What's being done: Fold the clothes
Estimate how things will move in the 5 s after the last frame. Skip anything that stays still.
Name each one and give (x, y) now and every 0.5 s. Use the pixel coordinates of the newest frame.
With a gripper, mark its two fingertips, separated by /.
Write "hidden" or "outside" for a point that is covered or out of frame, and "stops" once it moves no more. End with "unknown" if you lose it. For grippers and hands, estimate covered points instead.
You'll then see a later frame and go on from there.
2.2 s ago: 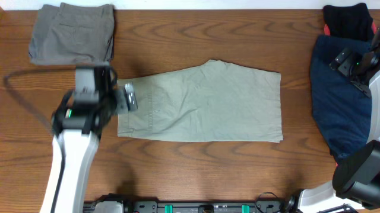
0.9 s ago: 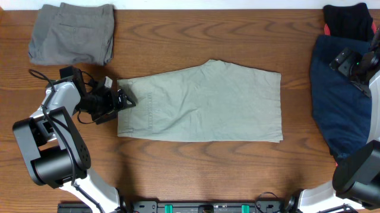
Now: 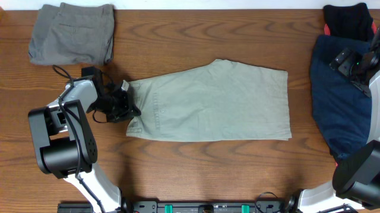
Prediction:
light khaki shorts: (211, 104) (185, 109) (159, 110) (173, 111) (183, 109) (184, 111) (185, 110) (185, 110) (185, 109) (187, 110) (190, 112)
robot's left gripper: (139, 115)/(140, 114) (112, 119)/(112, 118) (93, 99)/(94, 99) (130, 92)/(130, 92) (168, 92)/(169, 92) (186, 103)/(187, 103) (192, 107)/(193, 107) (191, 109)/(202, 109) (194, 111)/(200, 111) (200, 127)/(201, 127) (212, 133)/(212, 133)

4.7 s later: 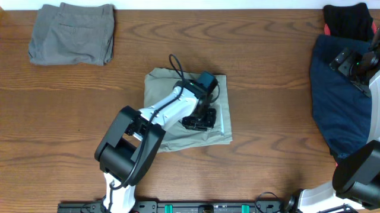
light khaki shorts: (188, 110) (192, 113) (192, 113) (192, 115) stops
robot's left gripper: (206, 131)/(207, 131) (209, 132)/(210, 132) (170, 127)/(170, 127) (165, 151)/(166, 151) (168, 126)/(168, 126) (157, 105)/(158, 105) (149, 105)/(149, 105) (161, 87)/(162, 87) (185, 95)/(185, 95) (179, 90)/(187, 89) (131, 114)/(161, 110)

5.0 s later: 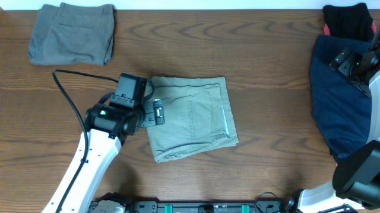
light khaki shorts: (191, 117) (191, 117) (195, 115) (195, 111) (169, 89) (127, 52) (111, 45) (94, 38) (88, 39) (85, 41) (85, 43)
robot's left gripper: (129, 115)/(159, 111) (135, 129)/(161, 122) (150, 135)/(172, 127) (164, 128)/(164, 127) (137, 82)/(137, 82) (99, 39)/(100, 39) (82, 16)/(83, 16) (61, 27)/(61, 26) (51, 38)/(51, 38) (44, 48)/(55, 40) (72, 39)/(85, 32)

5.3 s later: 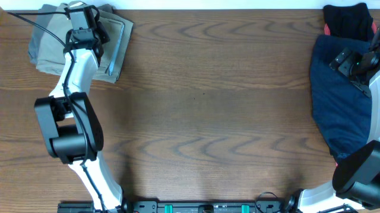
robot's left gripper: (88, 32)/(91, 31) (97, 48)/(102, 46) (70, 44)/(97, 31) (82, 101)/(110, 85) (99, 156)/(127, 140) (102, 149)/(131, 137) (111, 121)/(141, 123) (110, 119)/(139, 119) (106, 121)/(135, 119) stops

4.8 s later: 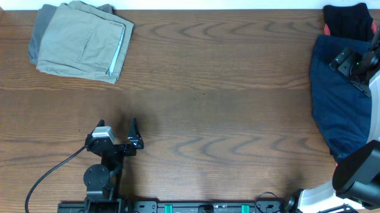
robot's right gripper: (338, 64)/(363, 84) (338, 64)/(363, 84) (349, 44)/(379, 67) (334, 60)/(372, 77) (309, 113)/(341, 123) (278, 116)/(307, 112) (282, 117)/(310, 119) stops

